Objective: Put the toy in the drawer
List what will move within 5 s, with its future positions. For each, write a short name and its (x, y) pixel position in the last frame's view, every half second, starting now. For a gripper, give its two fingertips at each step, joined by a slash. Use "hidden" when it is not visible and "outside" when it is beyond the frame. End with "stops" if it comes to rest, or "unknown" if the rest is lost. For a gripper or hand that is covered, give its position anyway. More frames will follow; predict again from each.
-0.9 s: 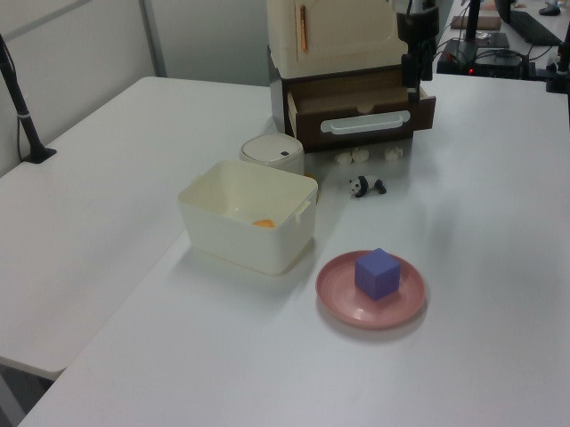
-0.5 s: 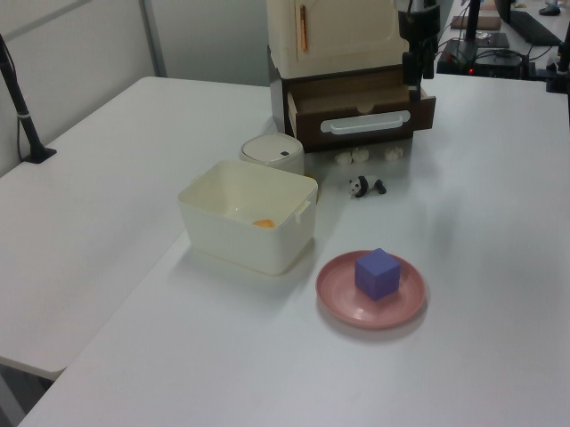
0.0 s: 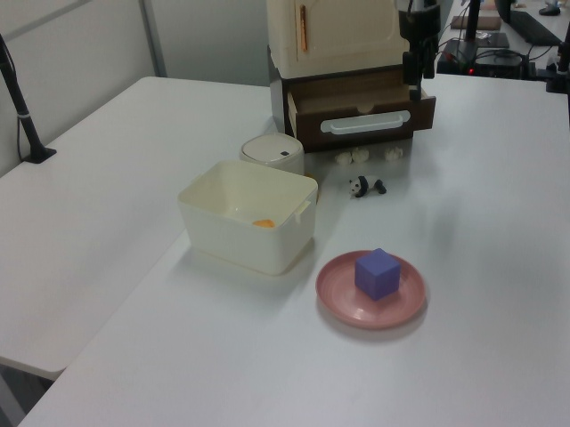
panda toy: (367, 186) (367, 186) (367, 186) (367, 186) (367, 186) (367, 186) (370, 188) (379, 194) (397, 148) (375, 96) (361, 85)
gripper: (428, 79)/(416, 99) (428, 82)/(415, 101) (428, 82)/(415, 101) (414, 110)/(410, 130) (385, 158)/(384, 179) (370, 163)/(370, 184) (364, 174)/(368, 197) (375, 191)/(377, 203) (403, 148)/(401, 154) (370, 86)/(365, 90) (356, 67)/(351, 75)

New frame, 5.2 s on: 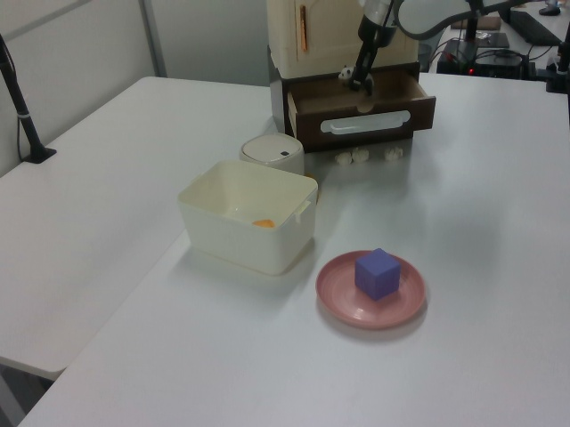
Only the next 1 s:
panda toy: (355, 80) (363, 109) (363, 111)
gripper: (358, 78)/(354, 88) (364, 72)/(353, 91) (408, 71)/(395, 86)

